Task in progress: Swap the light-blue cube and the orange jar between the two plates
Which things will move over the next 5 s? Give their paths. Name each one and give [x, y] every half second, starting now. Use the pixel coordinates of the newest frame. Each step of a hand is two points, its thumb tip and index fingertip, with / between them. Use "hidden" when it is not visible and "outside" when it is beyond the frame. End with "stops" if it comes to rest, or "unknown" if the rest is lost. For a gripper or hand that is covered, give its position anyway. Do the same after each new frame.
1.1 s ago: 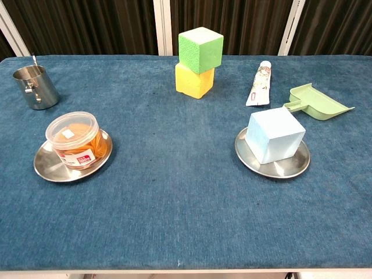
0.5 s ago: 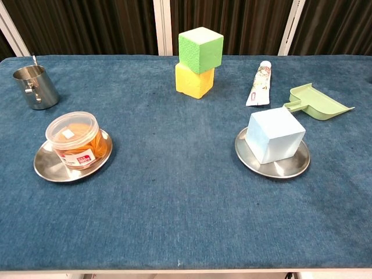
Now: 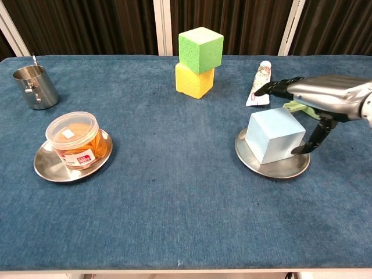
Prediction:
light-blue cube: [275, 135] [256, 116] [189, 106] [172, 120] stops
clear jar of orange rubber bands: [77, 141] [77, 141] [77, 141] [77, 141] [77, 141] [77, 141] [83, 136] [131, 142] [198, 166] [217, 173] [217, 173]
left robot hand: outside outside outside outside outside [48, 160]/[62, 91] [92, 155]/[101, 103] [144, 159]/[151, 113] [208, 189]/[223, 117] [218, 149]/[226, 70] [205, 126]/[203, 64]
right robot hand: [292, 152]/[255, 94] [262, 132]/[242, 87] [195, 123]/[177, 79] [211, 143]/[181, 81] [310, 133]/[277, 47] outside outside outside outside outside outside

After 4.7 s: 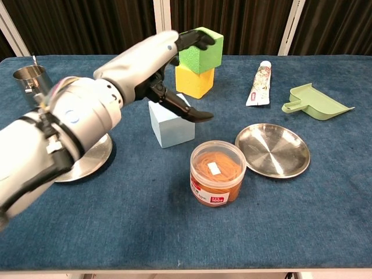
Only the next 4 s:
light-blue cube: [172, 120] [172, 120] [168, 107] [77, 116] [75, 132] [73, 144] stops
clear jar of orange rubber bands: [217, 173] [217, 173] [217, 173] [217, 173] [217, 173] [217, 173] [218, 172] [263, 122] [276, 134]
left robot hand: [213, 116]/[214, 42] [199, 133]/[195, 79] [181, 117]/[176, 79] [91, 128]/[93, 91] [42, 125]/[49, 62] [3, 123]/[13, 38] outside outside outside
right robot hand: outside outside outside outside outside [315, 196]/[267, 105] [216, 202]/[185, 148] [256, 148]/[236, 110] [279, 158]/[248, 106]

